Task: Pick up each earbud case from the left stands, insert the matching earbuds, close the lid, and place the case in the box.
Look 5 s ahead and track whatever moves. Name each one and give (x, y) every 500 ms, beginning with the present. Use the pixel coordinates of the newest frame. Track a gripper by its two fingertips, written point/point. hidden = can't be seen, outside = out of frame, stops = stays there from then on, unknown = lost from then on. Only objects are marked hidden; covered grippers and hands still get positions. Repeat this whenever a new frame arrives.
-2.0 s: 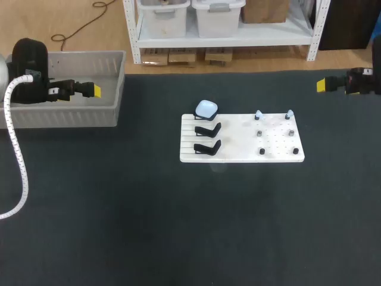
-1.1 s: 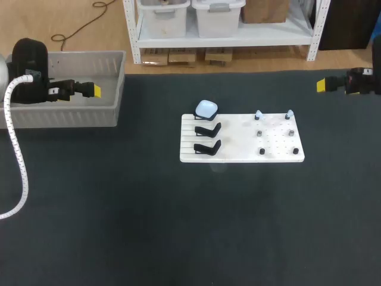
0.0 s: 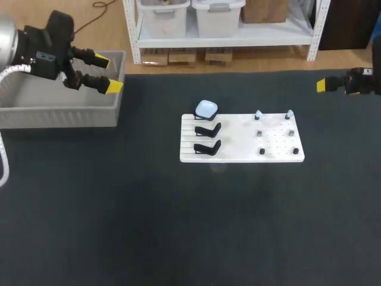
robot's left gripper: (108, 65)/(119, 86) (130, 75)/(133, 99) (150, 82)/(152, 104) (172, 88)/(172, 110) (187, 92)/(188, 114) (194, 97)/(194, 119) (196, 99)/(196, 119) (200, 101)/(200, 117) (202, 102)/(202, 116) stops

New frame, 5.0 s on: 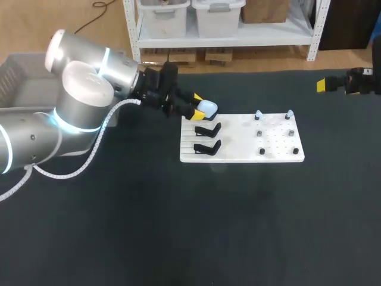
light blue earbud case: (207, 109) (207, 109) (207, 108) (203, 98) (200, 94) (199, 92) (200, 92) (200, 92) (203, 94) stops
robot's left gripper: (203, 104)/(203, 115) (205, 106)/(205, 116) (205, 108)/(205, 114) (202, 96)/(202, 102) (199, 89)/(199, 95) (199, 90)/(198, 96) (199, 91)/(200, 98) (199, 91)/(200, 98) (202, 91)/(202, 97) (204, 94)/(204, 101) (204, 94)/(204, 101)
robot's right gripper: (319, 89)/(346, 91) (319, 89)/(346, 91) (319, 89)/(346, 91) (319, 89)/(346, 91) (319, 89)/(346, 91) (319, 89)/(346, 91) (319, 89)/(346, 91) (319, 89)/(346, 91) (303, 97)/(329, 94) (278, 103)/(305, 98) (251, 107)/(281, 102)

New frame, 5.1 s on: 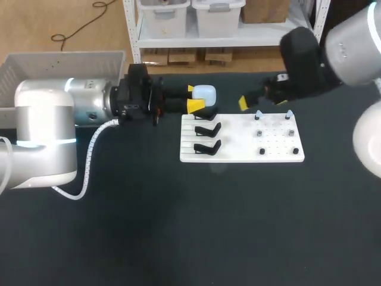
robot's right gripper: (244, 107)/(274, 102) (220, 106)/(250, 101) (211, 103)/(240, 100) (210, 103)/(239, 100) (208, 100)/(238, 97) (207, 85)/(236, 81) (244, 75)/(273, 64) (273, 92)/(304, 77) (283, 111)/(309, 96) (284, 119)/(304, 108) (286, 118)/(300, 111)

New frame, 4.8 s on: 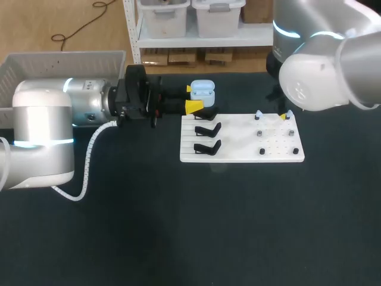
light blue earbud: (289, 114) (289, 114) (289, 114) (289, 114) hidden hidden (279, 101) (255, 85) (248, 84) (230, 82) (227, 83)
robot's right gripper: (284, 118)/(301, 110) (286, 119)/(300, 113) (286, 119)/(297, 113) (287, 119)/(296, 114) (289, 118)/(294, 116) (287, 114)/(293, 111) (279, 107)/(285, 105) (251, 88)/(258, 86) (247, 91)/(255, 89) (228, 86)/(236, 87) (224, 86)/(232, 87)

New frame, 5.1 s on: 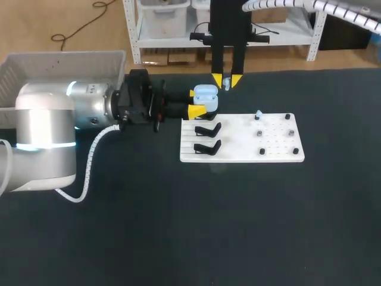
light blue earbud: (227, 83) (218, 88) (210, 91) (211, 92) (212, 93) (212, 99) stops
robot's right gripper: (224, 86)/(232, 87) (216, 90)/(224, 91) (208, 93)/(216, 93) (208, 95)/(216, 96) (210, 95)/(217, 96) (203, 94)/(221, 97) (212, 77)/(255, 81) (256, 83)/(290, 87) (260, 100)/(288, 106) (258, 109)/(277, 116) (252, 114)/(269, 120)

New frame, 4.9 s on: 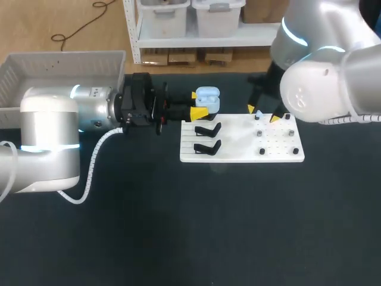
light blue earbud: (258, 114) (258, 114) (258, 114) (258, 114) (258, 114) (258, 114) (261, 110) (266, 97) (253, 82) (223, 82) (209, 89)
robot's right gripper: (253, 113)/(271, 121) (253, 113)/(267, 118) (254, 114)/(267, 118) (255, 114)/(265, 117) (255, 116)/(264, 119) (257, 116)/(262, 118) (259, 110)/(265, 112) (265, 99)/(271, 101) (253, 81)/(260, 82) (219, 85)/(226, 84) (205, 91)/(212, 90)

